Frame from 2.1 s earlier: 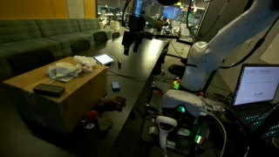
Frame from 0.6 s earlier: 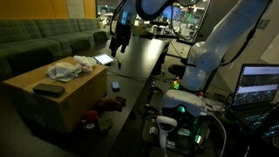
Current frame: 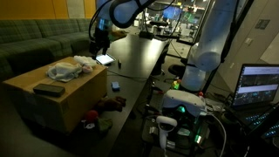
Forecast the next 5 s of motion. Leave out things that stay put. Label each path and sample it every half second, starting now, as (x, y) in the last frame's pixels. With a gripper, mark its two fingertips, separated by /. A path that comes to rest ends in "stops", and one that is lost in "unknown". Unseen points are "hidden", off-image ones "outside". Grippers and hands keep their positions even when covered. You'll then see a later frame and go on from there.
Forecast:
white plush toy: (85, 63) (85, 63) (85, 63) (85, 63) (85, 63) (85, 63) (87, 62) (91, 60) (106, 58) (123, 64) (131, 71)
gripper: (103, 54)/(95, 59) (92, 59)/(83, 64) (88, 63)/(79, 69) (89, 61)/(81, 66) (91, 64)/(83, 69) (91, 67)/(83, 73) (88, 68)/(83, 71) (90, 67)/(89, 67) (107, 62)/(106, 62) (123, 68)/(123, 69) (129, 76)/(128, 76)

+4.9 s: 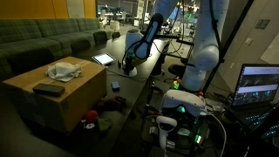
white plush toy: (131, 70) (129, 78) (128, 83) (127, 85) (126, 86) (126, 86) (126, 86) (127, 86) (127, 86) (130, 88) (130, 89)
gripper: (129, 75)/(128, 75) (129, 83)/(128, 83) (127, 87)/(126, 87) (127, 88)/(126, 88) (128, 85)/(123, 88) (126, 82)/(119, 85) (120, 80)/(113, 84) (119, 82)/(112, 85) (120, 83)/(114, 86) (118, 84)/(111, 87) (117, 85)/(111, 87)

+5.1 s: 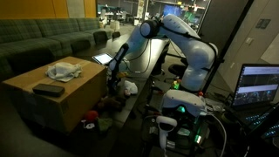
small blue block: (114, 86) (112, 85) (114, 82) (117, 76) (115, 67) (106, 59) (94, 56) (87, 58) (85, 62) (85, 64) (82, 65)
gripper: (116, 85)/(111, 87) (113, 86)/(112, 87) (114, 86)/(113, 86) (119, 81)/(119, 81) (119, 72)/(118, 72) (109, 62)/(108, 63) (96, 60)/(95, 61) (89, 64)/(88, 65) (89, 67)/(88, 68) (89, 67)/(88, 68) (89, 65)/(85, 68)

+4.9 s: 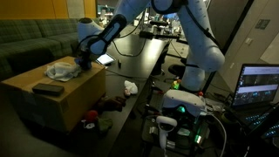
gripper: (89, 66)/(86, 68) (88, 62)/(81, 67) (88, 59)/(80, 65) (96, 67)/(89, 74) (107, 80)/(102, 88) (110, 91)/(106, 99) (113, 98)/(111, 105) (113, 100)/(112, 107) (112, 101)/(111, 108) (112, 103)/(111, 106) (112, 104)/(112, 104)

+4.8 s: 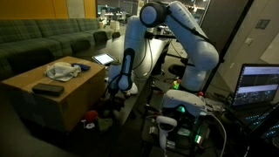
brown plush toy: (110, 104) (112, 100) (111, 88) (104, 70) (89, 55) (75, 52) (68, 55) (66, 59) (65, 60) stops
gripper: (112, 104)/(111, 105) (113, 102)/(113, 102) (115, 93)/(115, 93) (106, 71)/(106, 71) (90, 54)/(90, 54) (75, 54)/(75, 54) (69, 58)/(69, 58) (67, 61)/(67, 61) (67, 61)/(65, 63) (67, 57)/(61, 63) (62, 52)/(54, 60)

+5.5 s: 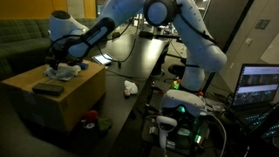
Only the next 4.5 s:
crumpled white cloth: (62, 72) (63, 72) (63, 72) (69, 74) (75, 75) (83, 76) (104, 84) (113, 93) (116, 103) (117, 109)
gripper: (63, 60)/(56, 69) (68, 64)/(61, 73) (66, 68)/(61, 74) (65, 70)/(63, 72) (69, 71)/(68, 73) (83, 73)/(82, 75) (105, 80)/(104, 82) (115, 92)/(114, 94) (115, 96)/(114, 98) (111, 95)/(107, 102)

